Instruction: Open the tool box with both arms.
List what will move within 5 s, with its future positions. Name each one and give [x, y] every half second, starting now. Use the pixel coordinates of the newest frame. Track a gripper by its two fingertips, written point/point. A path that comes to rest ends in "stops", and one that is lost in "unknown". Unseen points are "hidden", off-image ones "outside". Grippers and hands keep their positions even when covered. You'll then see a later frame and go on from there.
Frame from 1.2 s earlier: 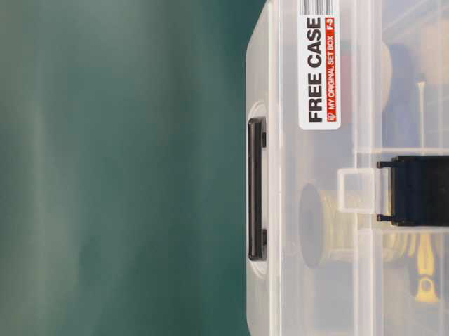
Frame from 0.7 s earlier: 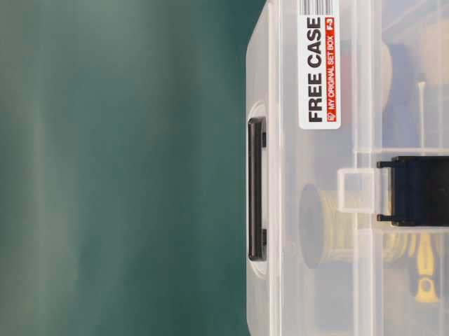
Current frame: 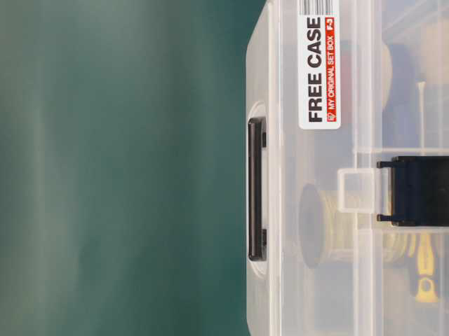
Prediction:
translucent plastic toolbox lid: [309, 182] [309, 181] [309, 181] [303, 181] [270, 182] [238, 182] [223, 182] [217, 183] [222, 182] [228, 182] [235, 183]
right gripper: outside outside outside [261, 8]/[265, 6] outside outside [192, 16]/[198, 12] [178, 29]/[185, 26] [183, 41]/[189, 38] [191, 51]/[197, 49] [195, 41]/[202, 38]

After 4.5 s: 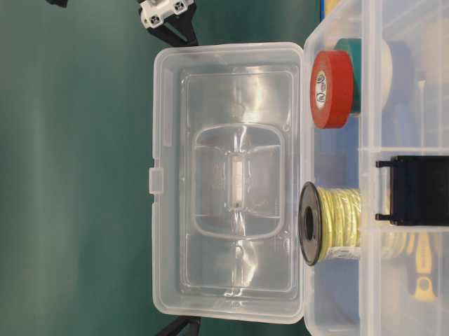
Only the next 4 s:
translucent plastic toolbox lid: [229, 182] [235, 183] [241, 183] [245, 183] stops
right gripper: [191, 51]/[197, 49] [196, 40]/[202, 37] [200, 29]/[207, 26] [203, 22]/[210, 19] outside outside outside outside outside

